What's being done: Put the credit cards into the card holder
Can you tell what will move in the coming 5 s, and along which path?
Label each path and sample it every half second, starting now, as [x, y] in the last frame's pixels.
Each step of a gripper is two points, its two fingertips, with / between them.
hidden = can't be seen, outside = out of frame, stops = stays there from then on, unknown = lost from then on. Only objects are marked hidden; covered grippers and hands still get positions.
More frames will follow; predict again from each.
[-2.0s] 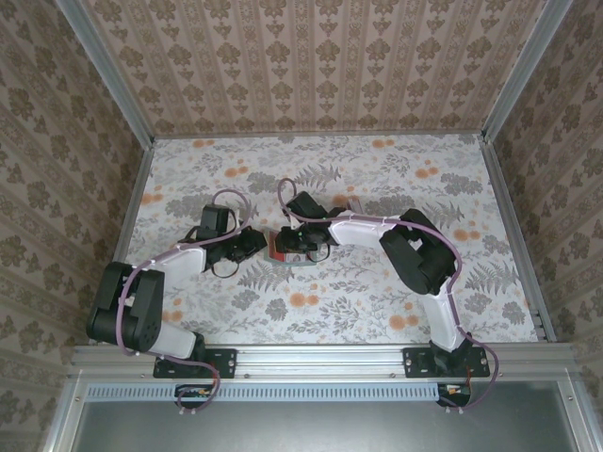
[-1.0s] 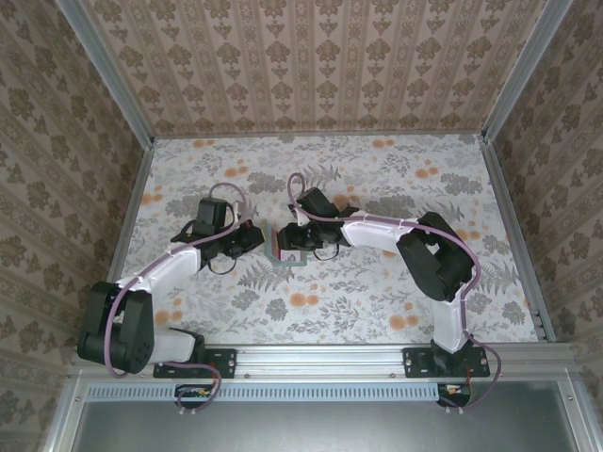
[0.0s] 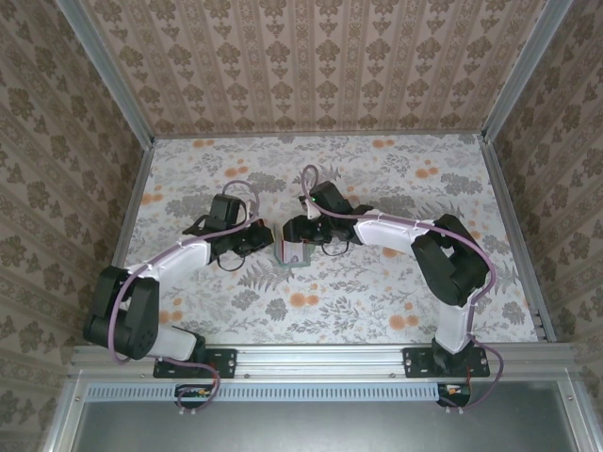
robot's right gripper: [284, 237]/[296, 238] [281, 239]/[294, 240] [282, 242]/[295, 243] [284, 246]/[296, 246] [284, 244]/[294, 244] [283, 238]/[290, 239] [281, 233]/[284, 234] stops

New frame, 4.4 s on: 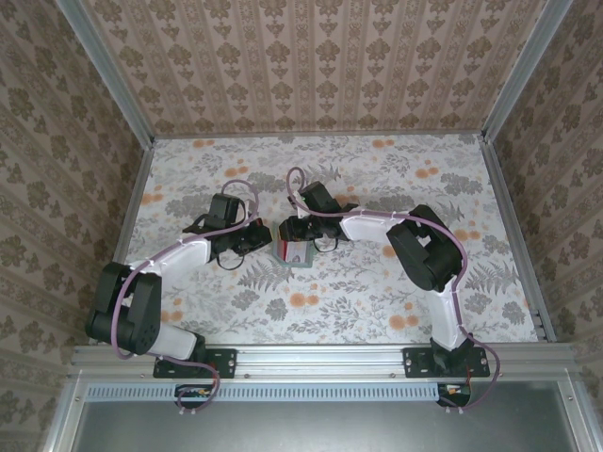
robot's left gripper: [271, 239]/[271, 239] [271, 239]/[271, 239] [270, 239]/[270, 239] [269, 239]/[269, 239] [267, 240]/[267, 240] [253, 254]/[262, 250] [237, 248]/[250, 242] stops
robot's right gripper: [281, 234]/[287, 234] [285, 234]/[285, 234] [291, 235]/[291, 235] [301, 238]/[301, 238] [309, 228]/[317, 228] [351, 212]/[363, 212] [346, 210]/[360, 211] [343, 211]/[356, 212] [342, 211]/[354, 211] [345, 210]/[353, 210] [349, 208]/[353, 208]

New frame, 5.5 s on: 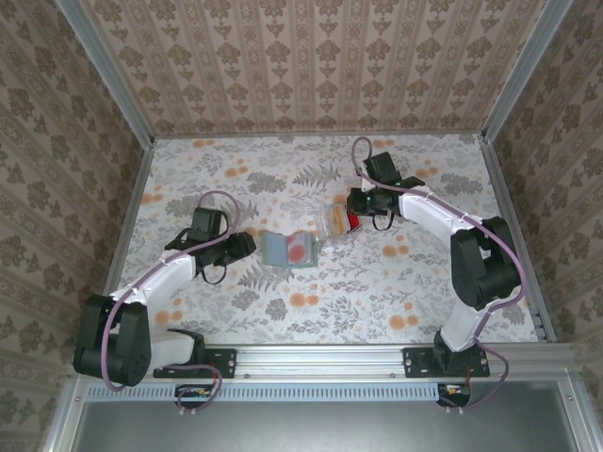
white card with black stripe: hidden hidden hidden hidden hidden hidden [345, 218] [344, 217] [345, 215] [347, 213] [349, 206]
robot's left gripper: [238, 252]/[251, 246] [241, 240]/[254, 233] [242, 235]/[255, 229] [245, 234]/[258, 228] [274, 221]/[287, 217] [307, 220]/[318, 217] [314, 223]/[325, 220] stops
robot's right gripper: [350, 207]/[354, 207] [354, 201]/[364, 202] [352, 207]/[364, 209] [347, 211]/[358, 213] [344, 212]/[355, 213] [339, 218]/[350, 219] [338, 216]/[349, 217] [339, 214]/[349, 215] [346, 210]/[349, 210] [349, 209]/[350, 209] [354, 201]/[354, 201]

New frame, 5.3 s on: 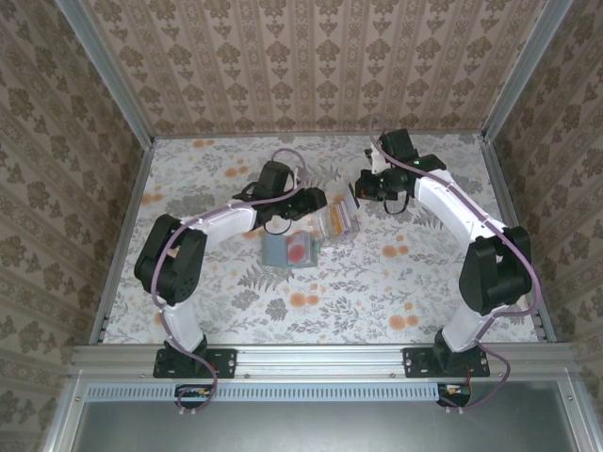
white card with black stripe: [351, 198] [342, 179] [336, 176] [335, 178] [333, 177] [323, 196] [311, 219] [300, 241] [296, 246] [292, 248] [288, 249]
robot's left gripper: [314, 209]/[326, 203] [323, 181]/[330, 173] [330, 181]/[334, 175] [331, 174]/[331, 174] [330, 173]/[330, 173] [327, 176]/[327, 175] [300, 194]/[305, 187] [259, 230]/[268, 224] [257, 251]/[262, 247] [260, 257]/[263, 255] [261, 257]/[263, 256]
robot's right gripper: [357, 193]/[358, 193] [351, 174]/[351, 175] [344, 170]/[344, 170] [344, 174]/[349, 177] [340, 176]/[347, 181] [338, 178]/[338, 178] [337, 203]/[337, 203] [307, 234]/[307, 235] [302, 245]/[302, 245] [299, 246]/[300, 247] [295, 244]/[295, 244]

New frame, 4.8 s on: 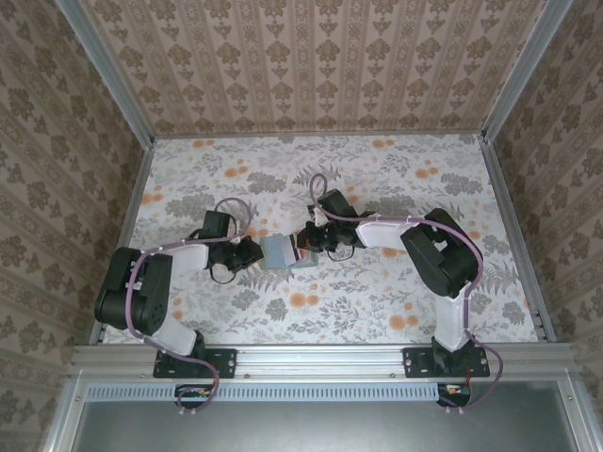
teal card holder: [289, 250] [289, 250] [289, 250] [288, 251] [287, 253] [285, 252] [277, 247] [282, 245] stops
white card with black stripe: [290, 250] [286, 249] [280, 250] [279, 252] [278, 253] [277, 254] [275, 255] [288, 252] [298, 249] stops
robot's left gripper: [260, 258]/[262, 256] [261, 258]/[263, 257] [262, 257]/[262, 257] [261, 258]/[262, 258] [245, 243]/[253, 239] [254, 229]/[260, 225] [256, 251]/[259, 249] [270, 270]/[273, 269] [297, 265]/[304, 263] [293, 238]/[303, 235] [306, 228]/[317, 225]
robot's right gripper: [296, 246]/[297, 246] [294, 245]/[294, 245] [289, 249]/[289, 249] [282, 251]/[284, 252] [284, 251]/[293, 251] [305, 271]/[311, 270] [296, 251]/[302, 250] [283, 230]/[290, 230] [289, 218]/[297, 218] [339, 195]/[350, 196] [340, 211]/[352, 212]

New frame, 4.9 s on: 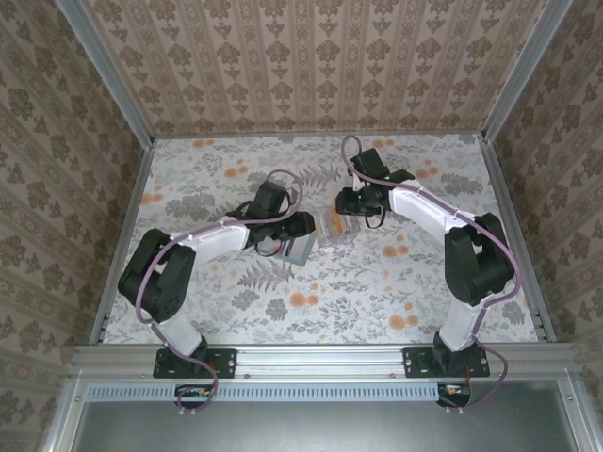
clear plastic card box: [337, 224] [338, 223] [338, 222] [338, 222] [338, 222] [346, 221] [354, 220] [363, 222] stops
white card with black stripe: hidden hidden [344, 218] [344, 218] [342, 215] [349, 211] [357, 208] [369, 207] [376, 210] [367, 220] [329, 243]
robot's left gripper: [302, 230]/[313, 227] [316, 233]/[326, 230] [318, 232]/[328, 230] [318, 233]/[328, 230] [318, 233]/[329, 231] [320, 234]/[330, 231] [331, 232]/[341, 230] [347, 236]/[357, 234] [357, 230]/[367, 228] [301, 209]/[312, 206] [270, 212]/[281, 209]
robot's right gripper: [340, 208]/[352, 209] [339, 212]/[352, 213] [336, 212]/[349, 213] [337, 211]/[348, 212] [342, 210]/[345, 211] [349, 205]/[350, 205] [361, 199]/[362, 199] [377, 199]/[378, 199] [386, 200]/[386, 200] [376, 217]/[377, 217] [327, 237]/[328, 237]

